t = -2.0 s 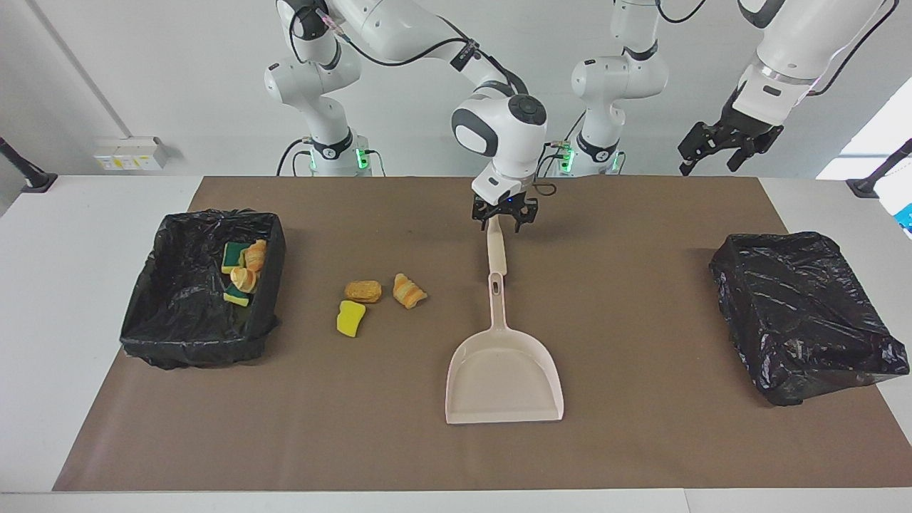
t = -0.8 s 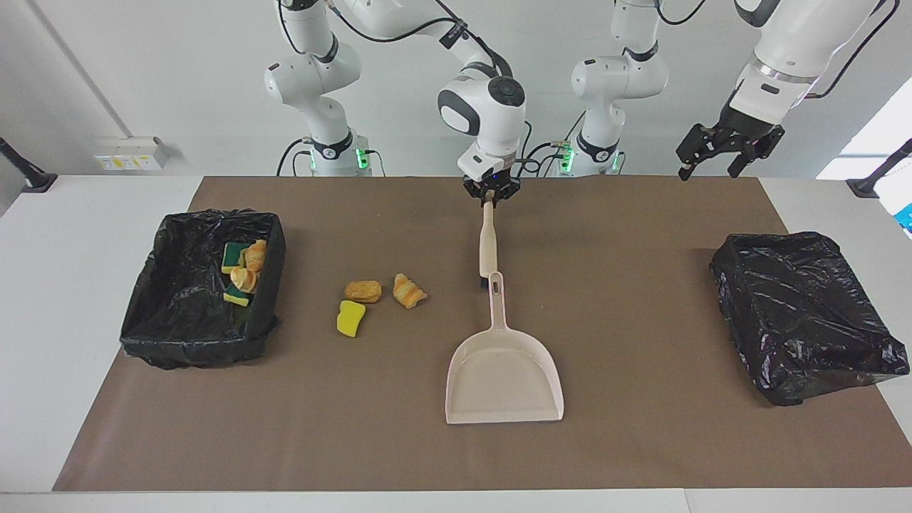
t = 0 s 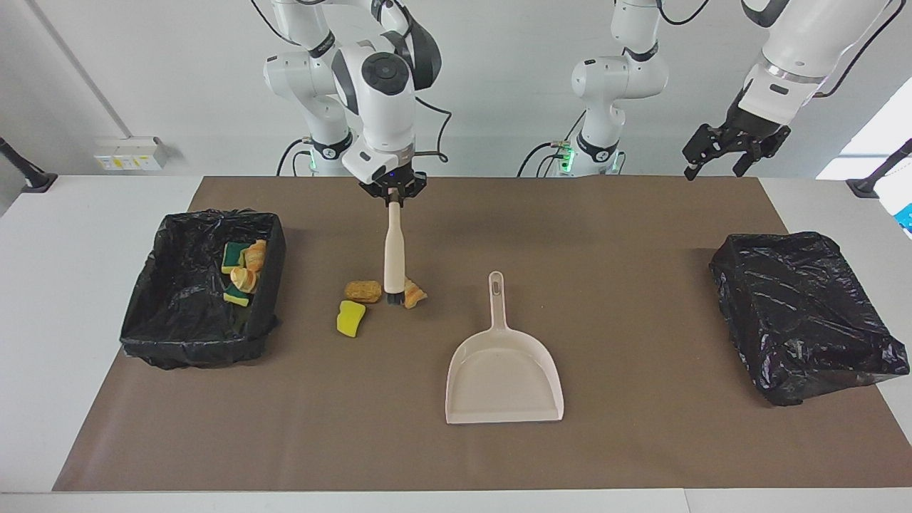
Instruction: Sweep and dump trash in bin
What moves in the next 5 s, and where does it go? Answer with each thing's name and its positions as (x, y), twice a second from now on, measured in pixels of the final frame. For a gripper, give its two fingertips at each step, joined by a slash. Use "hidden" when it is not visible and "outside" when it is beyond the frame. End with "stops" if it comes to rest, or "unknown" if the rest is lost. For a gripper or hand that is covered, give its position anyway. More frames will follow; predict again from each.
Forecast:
beige hand brush: (395, 251) (344, 268) (337, 272) (338, 275) (331, 281) stops
robot's left gripper: (691, 177)/(736, 173) (691, 177)/(736, 172) (691, 177)/(736, 172) (691, 177)/(736, 172) (691, 177)/(736, 172) (691, 177)/(736, 172) (691, 177)/(736, 172) (691, 176)/(736, 172) (620, 193)/(666, 192) (546, 236)/(589, 239) (527, 256)/(569, 260)
robot's right gripper: (388, 205)/(399, 205) (332, 221)/(343, 220) (327, 223)/(339, 221) (328, 225)/(340, 224) (321, 237)/(333, 236) stops

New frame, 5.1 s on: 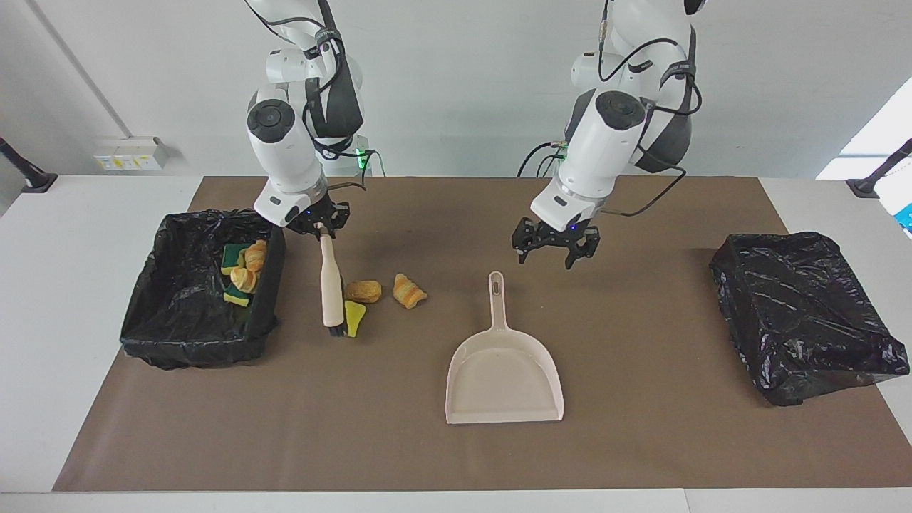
beige hand brush: (332, 284) (319, 288) (323, 291) (333, 288) (347, 282) (329, 278) (338, 271) (364, 272) (407, 261) (436, 258) (427, 270)
beige dustpan: (503, 368) (503, 368) (503, 368) (502, 368) (491, 366) (492, 333) (505, 301) (503, 293) stops
yellow and green sponge: (352, 318) (351, 318) (351, 318) (352, 312) (374, 308) (375, 311) (378, 312) (388, 315) (424, 315) (453, 317) (454, 317)
oval brown bread roll: (363, 291) (363, 291) (363, 291) (366, 287) (376, 284) (373, 285) (378, 284) (391, 282) (427, 269) (464, 269) (492, 276)
striped croissant piece: (409, 291) (409, 291) (409, 291) (409, 291) (409, 291) (409, 291) (412, 290) (420, 288) (439, 285) (474, 290) (488, 300)
robot's left gripper: (523, 262)/(565, 266) (496, 293)/(536, 299) (474, 290)/(513, 298) (492, 295)/(510, 299) (506, 292)/(520, 296) (531, 273)/(542, 282) (577, 248)/(583, 260) (568, 256)/(573, 267) stops
robot's right gripper: (321, 238)/(332, 236) (308, 243)/(319, 241) (313, 249)/(324, 247) (320, 247)/(331, 244) (334, 240)/(345, 237) (314, 235)/(325, 233) (324, 229)/(334, 227) (356, 232)/(367, 231) (399, 225)/(409, 224) (448, 217)/(458, 215) (442, 217)/(452, 215)

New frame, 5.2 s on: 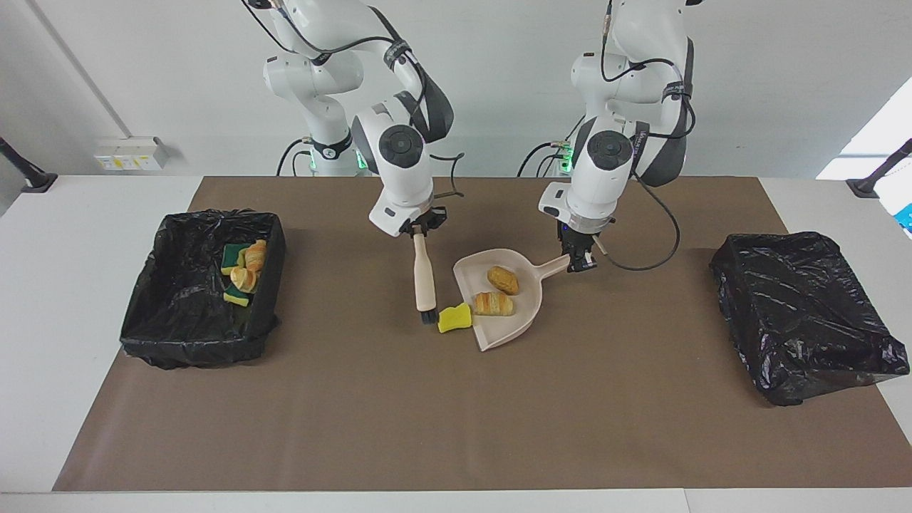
beige hand brush: (423, 275) (452, 284) (479, 268) (460, 253) (463, 229) (490, 217) (498, 216) stops
beige dustpan: (502, 292) (505, 296) (511, 299) (529, 307) (565, 296) (638, 263) (728, 230) (797, 224) (850, 235) (874, 261) (870, 271)
yellow and green sponge: (455, 318) (477, 305) (509, 291) (531, 302) (570, 292) (643, 260) (731, 228) (801, 220) (854, 231) (852, 265) (775, 301)
oval brown bread roll: (503, 279) (511, 279) (517, 278) (529, 285) (563, 273) (633, 241) (719, 210) (788, 204) (838, 214) (840, 244) (793, 278)
striped croissant piece: (493, 304) (509, 301) (530, 296) (549, 303) (588, 293) (662, 262) (751, 231) (823, 223) (878, 230) (878, 261) (810, 309)
robot's left gripper: (565, 258)/(571, 269) (569, 262)/(575, 273) (569, 263)/(576, 274) (591, 268)/(599, 279) (625, 260)/(633, 272) (707, 232)/(715, 244) (811, 199)/(819, 212) (889, 179)/(898, 191) outside outside outside
robot's right gripper: (413, 235)/(424, 234) (433, 246)/(443, 243) (463, 232)/(473, 229) (435, 214)/(445, 210) (445, 192)/(455, 191) (483, 178)/(493, 177) (486, 182)/(495, 182) (483, 181)/(502, 180) (470, 191)/(507, 191) (429, 201)/(470, 197) (377, 215)/(421, 211)

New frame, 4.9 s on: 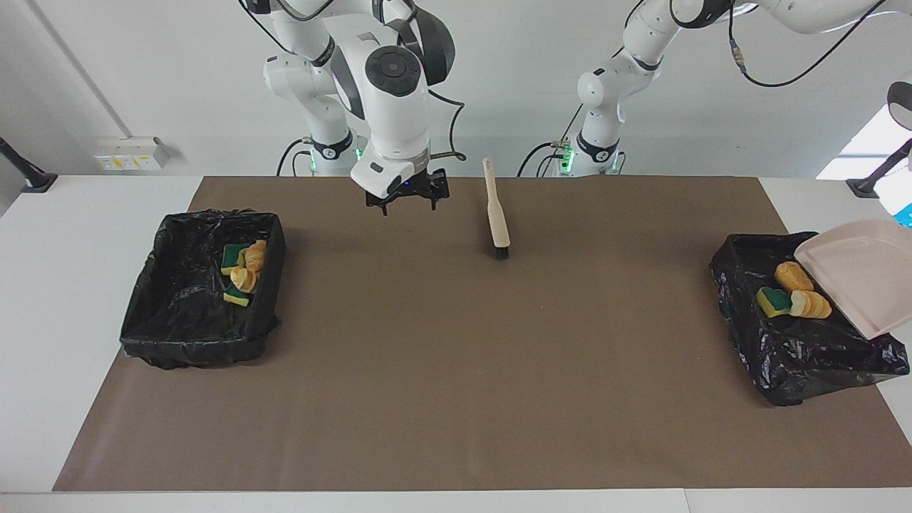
beige dustpan: (869, 272) (872, 267) (855, 256) (786, 275) (676, 303) (574, 333) (523, 356) (514, 355) stops
striped croissant piece: (809, 305) (814, 330) (813, 331) hidden (812, 331) stops
robot's left gripper: outside outside outside (826, 183)/(846, 189) (668, 220)/(685, 223) (558, 256)/(572, 258) (518, 284)/(532, 286) (506, 285)/(520, 286) (507, 284)/(529, 285) (555, 281)/(595, 282) (645, 252)/(688, 257)
robot's right gripper: (388, 212)/(431, 207) (307, 229)/(356, 224) (222, 226)/(275, 228) (186, 206)/(237, 210) (195, 194)/(247, 198) stops

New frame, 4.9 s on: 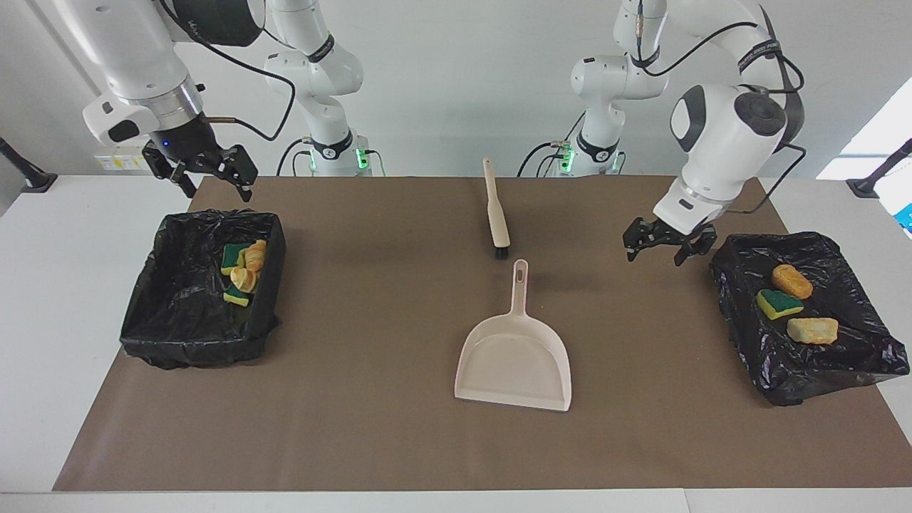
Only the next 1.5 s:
robot's left gripper: (631, 258)/(674, 262) (674, 219)/(721, 224) (694, 169)/(743, 174) (700, 163)/(750, 167)

